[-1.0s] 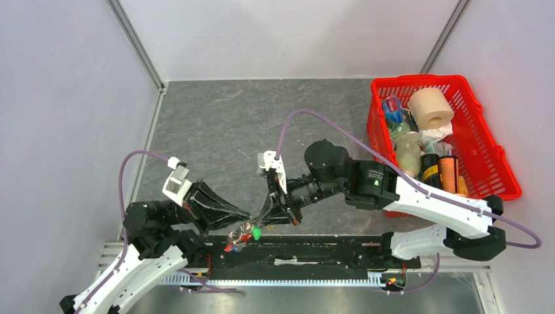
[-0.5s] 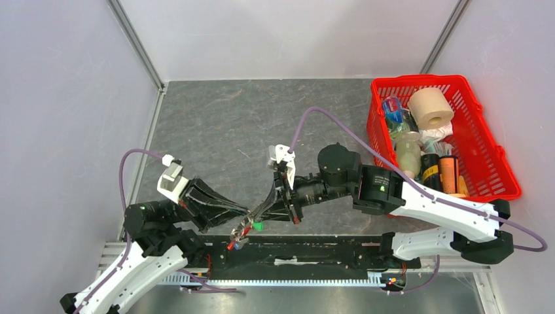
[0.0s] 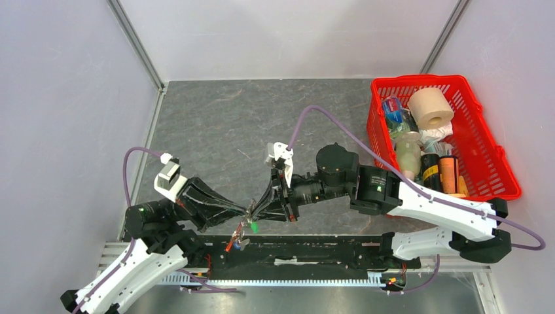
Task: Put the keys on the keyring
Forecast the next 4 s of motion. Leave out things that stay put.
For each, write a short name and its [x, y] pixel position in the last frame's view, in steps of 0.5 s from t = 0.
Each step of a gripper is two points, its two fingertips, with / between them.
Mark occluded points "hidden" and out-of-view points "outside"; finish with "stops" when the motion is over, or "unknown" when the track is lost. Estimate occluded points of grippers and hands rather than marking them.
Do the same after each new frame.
large keyring with red grip and keys: [242, 231] [253, 216] [263, 202] [271, 192] [274, 189] [277, 186] stops
key with green tag: [254, 226] [263, 209] [271, 193] [277, 183] hidden hidden hidden hidden [288, 173]
robot's left gripper: [245, 209]/[245, 209] [245, 209]/[245, 209] [264, 186]/[264, 186] [275, 167]/[275, 167] [283, 166]/[283, 166] [285, 162]/[301, 165] [277, 136]/[295, 143] [240, 132]/[262, 140] [225, 138]/[247, 148]
robot's right gripper: [250, 215]/[251, 214] [259, 208]/[261, 197] [279, 190]/[285, 180] [291, 195]/[298, 187] [298, 201]/[307, 192] [301, 202]/[315, 190] [300, 188]/[323, 172] [308, 157]/[336, 147] [306, 148]/[336, 137]

